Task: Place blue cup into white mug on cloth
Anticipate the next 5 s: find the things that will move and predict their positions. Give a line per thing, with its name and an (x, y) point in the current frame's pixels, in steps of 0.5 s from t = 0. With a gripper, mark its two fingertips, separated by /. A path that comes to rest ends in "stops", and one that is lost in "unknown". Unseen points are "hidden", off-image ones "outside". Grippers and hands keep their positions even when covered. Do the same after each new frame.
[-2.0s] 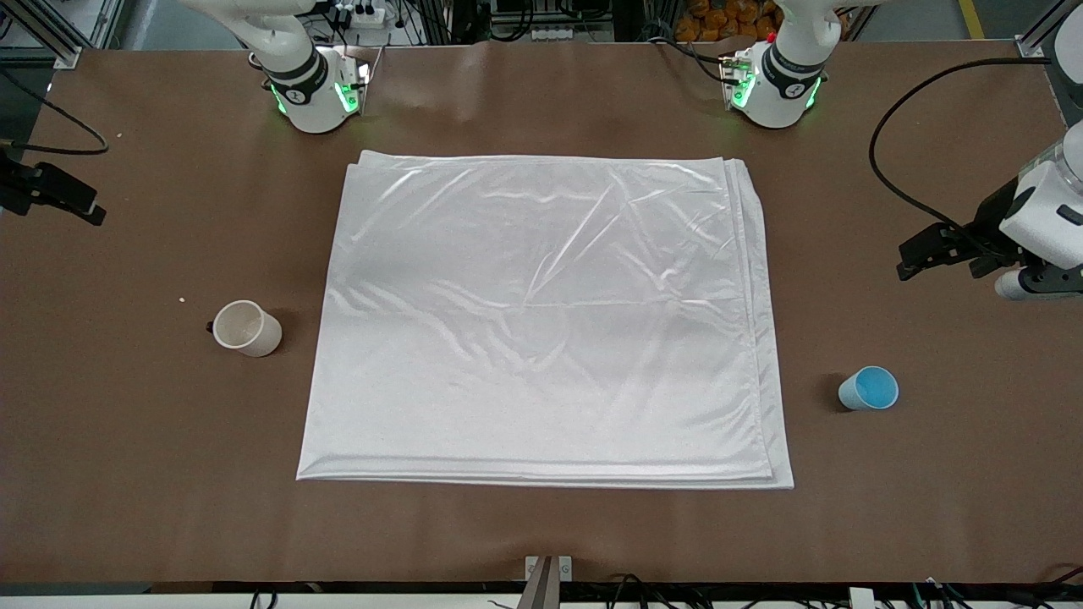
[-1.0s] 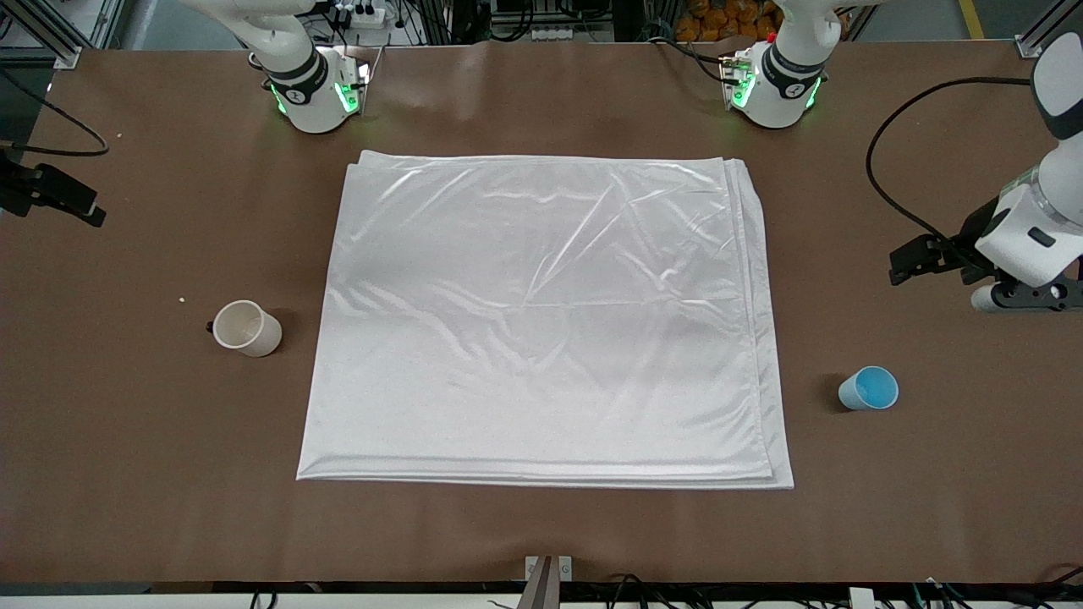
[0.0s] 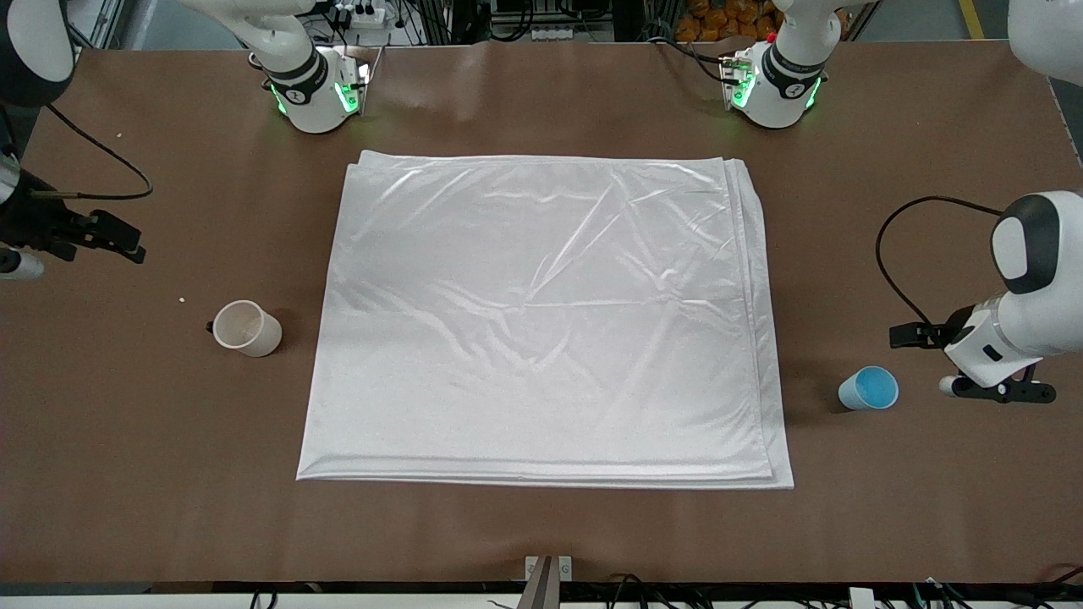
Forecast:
white mug: (245, 328) (245, 328) (245, 328) (245, 328) (245, 328) (245, 328) (245, 328) (245, 329) (245, 331) (262, 331) (348, 320)
robot's left gripper: (894, 344)/(949, 347) (886, 373)/(938, 377) (872, 391)/(921, 394) (869, 395)/(909, 398) (881, 396)/(886, 396) (882, 398)/(885, 398) (885, 399)/(887, 399) stops
robot's right gripper: (76, 254)/(139, 257) (113, 293)/(171, 279) (133, 320)/(181, 289) (167, 333)/(196, 292) (186, 351)/(207, 308) (201, 359)/(210, 316) (199, 358)/(206, 316) (204, 355)/(210, 313) (209, 344)/(212, 324) (207, 347)/(209, 338) (278, 342)/(280, 333)

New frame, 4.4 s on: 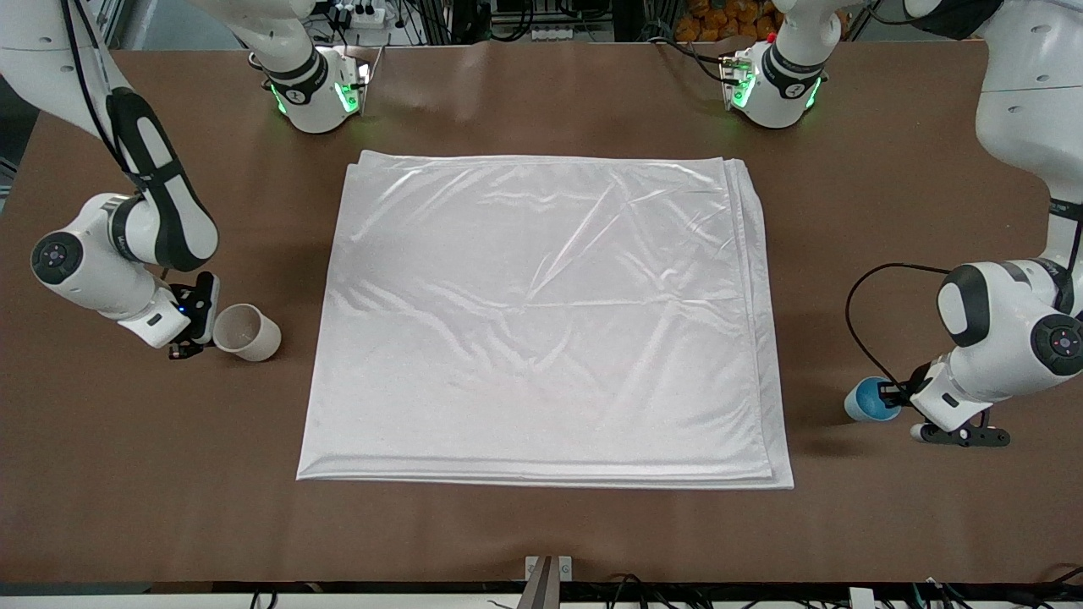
white mug: (245, 333) (331, 322) (416, 311) (485, 307) (526, 307) (540, 306) stops
blue cup: (873, 399) (875, 400) (877, 401) (876, 398) (874, 395) (868, 394) (858, 389) (819, 382) (743, 364) (660, 325) (591, 291)
robot's left gripper: (888, 404)/(890, 404) (888, 404)/(890, 404) (891, 405)/(893, 405) (895, 400)/(898, 400) (889, 399)/(891, 399) (883, 397)/(886, 397) (872, 392)/(875, 391) (833, 382)/(835, 382) (754, 363)/(757, 362) (675, 323)/(678, 322) (609, 290)/(611, 289)
robot's right gripper: (208, 343)/(210, 334) (255, 345)/(257, 336) (374, 323)/(377, 314) (450, 311)/(452, 302) (488, 310)/(490, 302) (500, 306)/(502, 298) (489, 324)/(499, 296) (416, 323)/(445, 282) (288, 272)/(339, 234) (168, 255)/(234, 226) (86, 246)/(159, 224)

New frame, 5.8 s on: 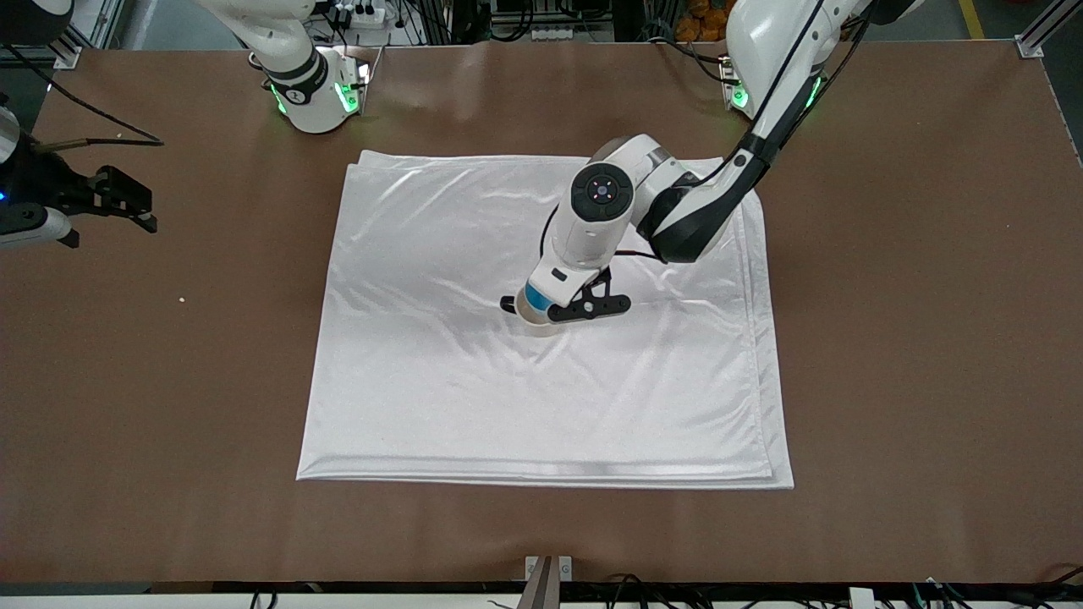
robot's left gripper: (562, 292)/(565, 292) (551, 294)/(554, 293) (547, 295)/(559, 293) (530, 298)/(574, 292) (547, 318)/(594, 309) (690, 386)/(739, 370) (769, 394)/(819, 380) (811, 373)/(866, 361) (809, 362)/(865, 350) stops

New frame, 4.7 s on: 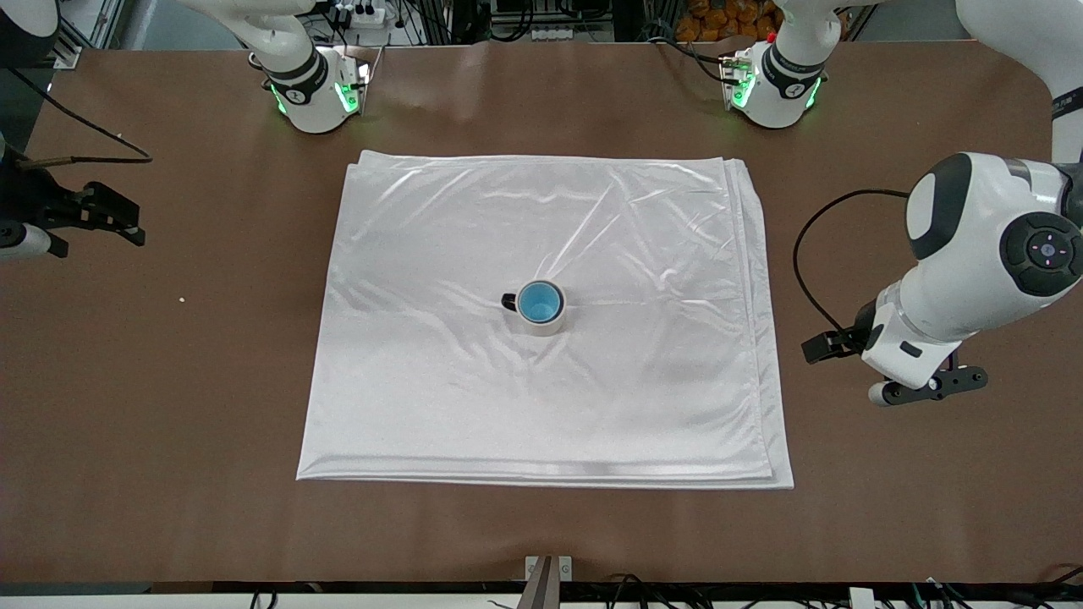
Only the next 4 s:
robot's left gripper: (810, 358)/(866, 347) (814, 352)/(870, 340) (829, 337)/(887, 324) (848, 277)/(911, 268) (877, 253)/(943, 247) (907, 242)/(978, 242) (909, 234)/(980, 235) stops

